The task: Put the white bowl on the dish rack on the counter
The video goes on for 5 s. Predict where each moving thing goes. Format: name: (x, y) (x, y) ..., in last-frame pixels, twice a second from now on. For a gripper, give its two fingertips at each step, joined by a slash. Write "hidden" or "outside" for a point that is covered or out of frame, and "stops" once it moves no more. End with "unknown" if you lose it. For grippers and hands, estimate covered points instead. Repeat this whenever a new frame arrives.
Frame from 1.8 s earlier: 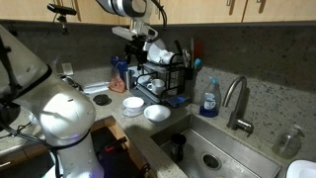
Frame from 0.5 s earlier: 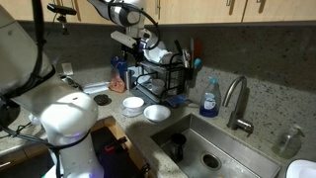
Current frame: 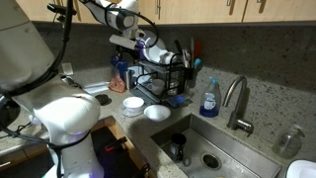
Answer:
gripper: (134, 64)/(122, 60) (135, 56)/(122, 54) (137, 49)/(125, 48) (140, 47)/(129, 46) (141, 48)/(130, 47) (143, 45)/(133, 44) (146, 47)/(136, 46) (151, 46)/(140, 45) (149, 47)/(139, 46) (147, 48)/(143, 48) (147, 48)/(145, 48)

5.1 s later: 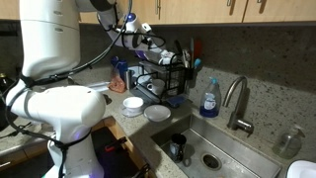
gripper: (147, 48)/(145, 48) (147, 48)/(145, 48) (147, 47)/(145, 47) (148, 46)/(147, 46) (148, 46)/(146, 45) (147, 45)/(145, 44) (145, 42)/(144, 42) (145, 41)/(143, 41) (144, 41)/(143, 41) (144, 43)/(142, 43) (143, 43)/(141, 43)

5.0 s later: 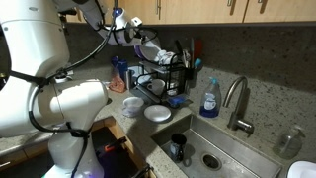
shallow white bowl: (151, 50) (150, 49) (149, 49) (148, 48) (147, 48) (146, 48) (145, 48) (144, 48) (143, 49) stops
gripper: (143, 43)/(141, 43) (142, 42)/(140, 42) (141, 42)/(139, 42) (139, 42)/(138, 42) (138, 42)/(137, 43) (137, 42)/(135, 43) (136, 42)/(134, 43) (135, 43)/(133, 43) (133, 44)/(132, 44) (133, 45)/(131, 46) (133, 46)/(131, 47)

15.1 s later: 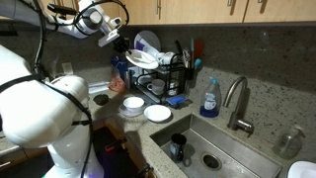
shallow white bowl: (142, 59) (141, 60) (139, 64) (139, 65) (140, 68) (141, 72) (141, 75) (142, 78) (142, 80) (143, 82) (143, 85)
gripper: (131, 53)/(130, 54) (130, 54)/(129, 55) (129, 57)/(128, 57) (129, 58)/(128, 59) (131, 61)/(129, 61) (132, 64)/(131, 64) (133, 66)/(131, 67) (134, 69)/(132, 69) (135, 70)/(133, 70) (136, 72)/(134, 72) (137, 74)/(135, 74)

